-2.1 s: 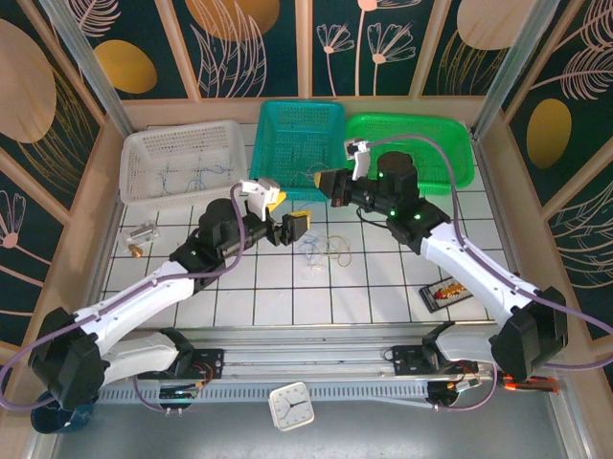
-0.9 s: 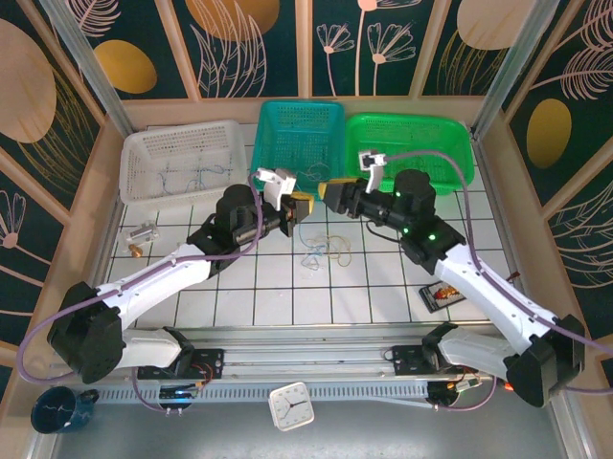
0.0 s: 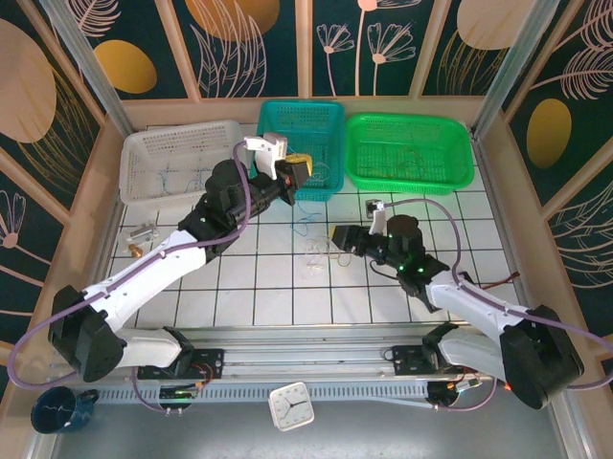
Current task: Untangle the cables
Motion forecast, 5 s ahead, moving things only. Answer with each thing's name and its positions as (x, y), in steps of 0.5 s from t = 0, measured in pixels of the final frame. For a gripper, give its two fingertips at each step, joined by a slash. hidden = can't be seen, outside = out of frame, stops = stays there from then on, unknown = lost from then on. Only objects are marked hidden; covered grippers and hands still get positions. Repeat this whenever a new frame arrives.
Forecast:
blue cable: (306, 217) (310, 215) (311, 214) (311, 206) (288, 175) (248, 131) (209, 86) (204, 122) (198, 158) (189, 175) (180, 179)
robot's left gripper: (309, 158)/(309, 158) (310, 154)/(310, 154) (310, 155)/(310, 155) (310, 154)/(310, 154) (261, 93)/(261, 93) (235, 54)/(235, 54) (189, 30)/(189, 30) (161, 47)/(161, 47) (158, 92)/(158, 92) (147, 118)/(181, 108) (165, 124)/(196, 113)
robot's right gripper: (331, 229)/(343, 230) (320, 231)/(332, 232) (315, 225)/(325, 226) (313, 225)/(313, 225) (326, 238)/(327, 238) (322, 227)/(333, 230) (334, 213)/(346, 216) (345, 218)/(359, 221) (352, 223)/(367, 226) (352, 224)/(367, 227) (355, 227)/(371, 231)

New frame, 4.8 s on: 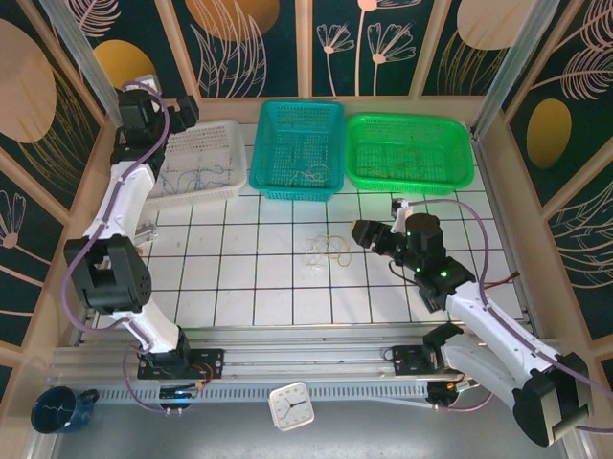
blue cable: (182, 179) (178, 179) (173, 180) stops
yellow cable: (334, 250) (334, 250) (334, 250) (334, 249) (332, 246) (325, 230) (317, 222) (312, 226) (310, 228) (308, 226) (306, 219)
white cable: (317, 252) (317, 252) (317, 252) (317, 252) (316, 252) (313, 250) (310, 249) (308, 249) (307, 249) (306, 247) (303, 245)
robot's left gripper: (152, 111)/(185, 101) (208, 161)/(234, 152) (253, 206)/(276, 199) (256, 205)/(278, 197) (257, 205)/(279, 198) (258, 206)/(280, 199) (270, 207)/(290, 203) (283, 217)/(295, 214) (295, 213)/(305, 212) (299, 211)/(299, 211) (297, 204)/(297, 204)
robot's right gripper: (354, 225)/(369, 228) (352, 232)/(370, 235) (346, 252)/(361, 253) (349, 254)/(358, 253) (348, 251)/(349, 251) (340, 217)/(340, 217) (328, 214)/(328, 214) (320, 220)/(320, 220) (315, 223)/(316, 223) (319, 229)/(319, 229) (321, 244)/(329, 243)

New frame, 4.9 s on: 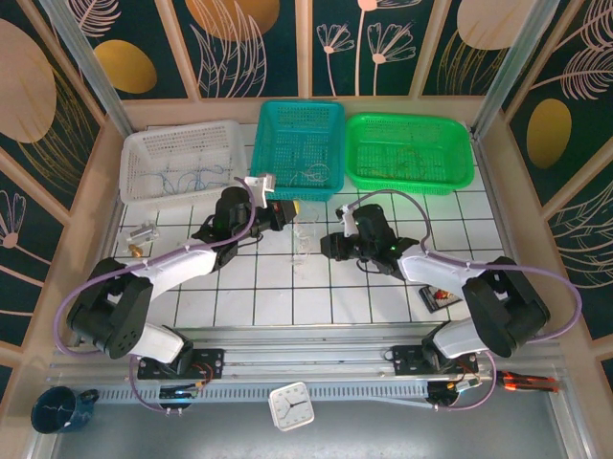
yellow cable: (306, 219) (305, 217) (304, 215) (304, 214) (306, 215) (306, 214) (305, 213) (301, 200) (296, 158) (325, 151) (346, 154)
robot's left gripper: (297, 204)/(297, 204) (297, 203)/(297, 203) (297, 202)/(297, 202) (296, 199)/(296, 199) (295, 199)/(295, 199) (295, 200)/(295, 200) (295, 200)/(295, 200) (294, 203)/(294, 203) (293, 222)/(297, 222) (289, 221)/(298, 221) (280, 216)/(298, 216)
robot's right gripper: (321, 245)/(328, 243) (320, 227)/(336, 225) (310, 209)/(327, 208) (326, 215)/(341, 218) (337, 226)/(352, 229) (333, 209)/(350, 210) (312, 209)/(327, 207) (313, 202)/(313, 202) (308, 162)/(308, 162) (351, 144)/(351, 144) (404, 130)/(404, 130)

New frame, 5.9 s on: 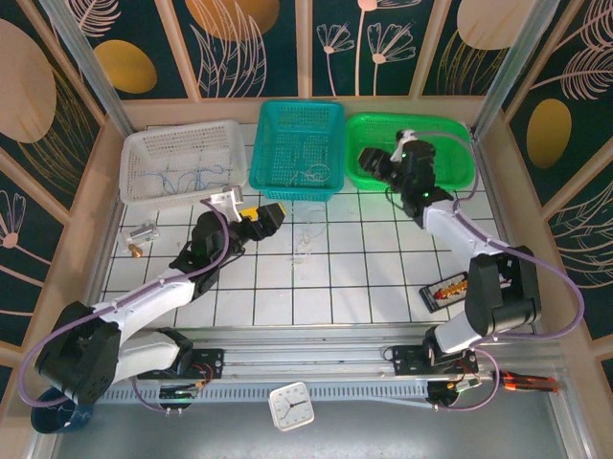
white cable: (303, 246) (303, 246) (303, 246) (303, 246) (302, 245) (303, 231) (307, 226) (306, 227) (305, 223) (304, 202) (302, 207)
robot's left gripper: (258, 209)/(281, 205) (247, 213)/(271, 206) (251, 221)/(274, 212) (251, 222)/(274, 211) (253, 222)/(275, 212) (259, 221)/(281, 214) (270, 220)/(292, 223) (283, 218)/(301, 230) (300, 212)/(313, 222) (304, 227)/(310, 231) (300, 233)/(308, 237)
robot's right gripper: (364, 153)/(376, 159) (307, 221)/(321, 220) (291, 258)/(304, 253) (292, 262)/(305, 256) (299, 256)/(299, 256) (307, 222)/(307, 222) (311, 212)/(311, 211) (310, 213)/(310, 213) (304, 211)/(305, 211) (305, 170)/(306, 170) (307, 155)/(307, 155)

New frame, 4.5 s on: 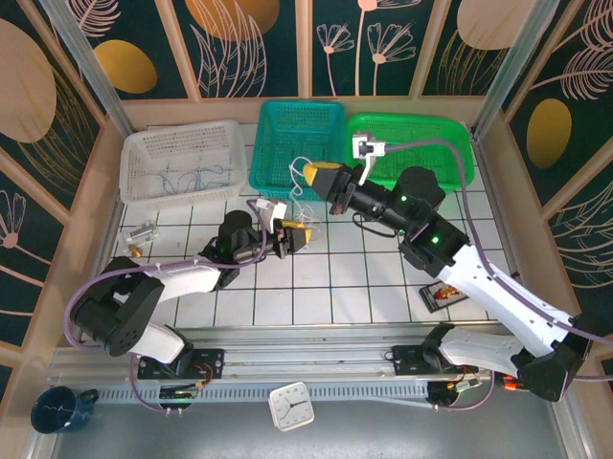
white cable: (304, 202) (302, 207) (301, 210) (299, 215) (295, 210) (312, 201) (308, 203) (304, 206) (299, 208) (292, 210) (312, 194)
robot's left gripper: (304, 227)/(310, 231) (300, 233)/(308, 237) (289, 232)/(304, 243) (283, 234)/(301, 244) (258, 233)/(285, 238) (251, 240)/(279, 244) (277, 224)/(297, 238) (293, 226)/(309, 238) (295, 224)/(309, 234) (303, 228)/(305, 229) (301, 235)/(301, 235)
robot's right gripper: (306, 169)/(306, 169) (307, 155)/(307, 155) (307, 156)/(308, 156) (307, 156)/(307, 156) (309, 157)/(309, 157) (311, 156)/(312, 156) (309, 160)/(309, 160) (305, 162)/(305, 162) (294, 171)/(295, 171) (293, 170)/(293, 170) (343, 111)/(344, 111)

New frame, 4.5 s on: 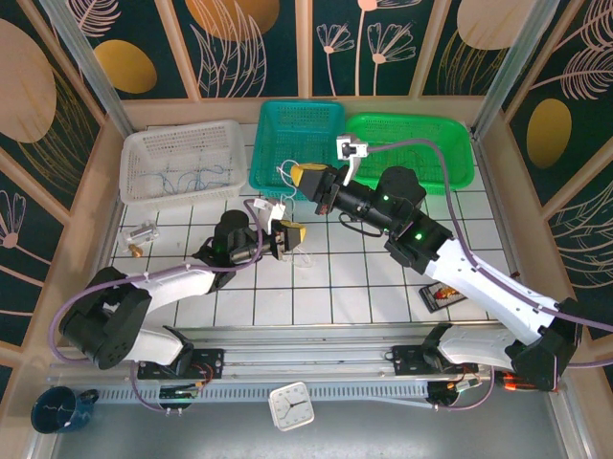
white cable: (292, 210) (312, 194) (331, 178) (346, 168) (346, 166) (334, 158) (350, 124) (338, 124) (327, 134) (307, 144) (323, 150)
robot's left gripper: (303, 228)/(305, 229) (302, 235)/(302, 235) (295, 248)/(295, 248) (292, 251)/(292, 251) (291, 253)/(292, 254) (287, 253)/(295, 257) (287, 255)/(296, 259) (290, 244)/(303, 251) (297, 244)/(311, 250) (303, 237)/(317, 243) (306, 243)/(306, 243)
robot's right gripper: (293, 171)/(293, 170) (342, 112)/(342, 112) (400, 73)/(400, 73) (449, 47)/(449, 47) (428, 50)/(428, 51) (374, 40)/(374, 40) (375, 11)/(375, 11) (357, 16)/(357, 16) outside (316, 13)/(316, 13) outside

